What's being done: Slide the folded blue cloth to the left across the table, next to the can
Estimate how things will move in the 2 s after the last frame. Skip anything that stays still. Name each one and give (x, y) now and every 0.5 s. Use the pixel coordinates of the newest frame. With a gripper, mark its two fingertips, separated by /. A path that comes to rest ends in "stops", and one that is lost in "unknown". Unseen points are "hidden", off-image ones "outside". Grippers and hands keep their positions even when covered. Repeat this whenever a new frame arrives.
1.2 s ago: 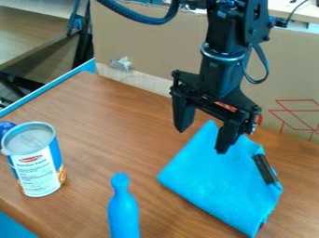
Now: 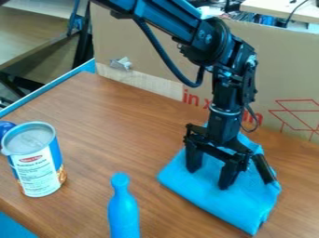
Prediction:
folded blue cloth: (222, 177) (183, 156) (130, 138) (103, 131) (101, 131)
black robot gripper: (192, 172)/(223, 189) (156, 150)/(186, 166) (106, 134)/(136, 146) (77, 129)/(108, 139) (78, 102)/(112, 109)

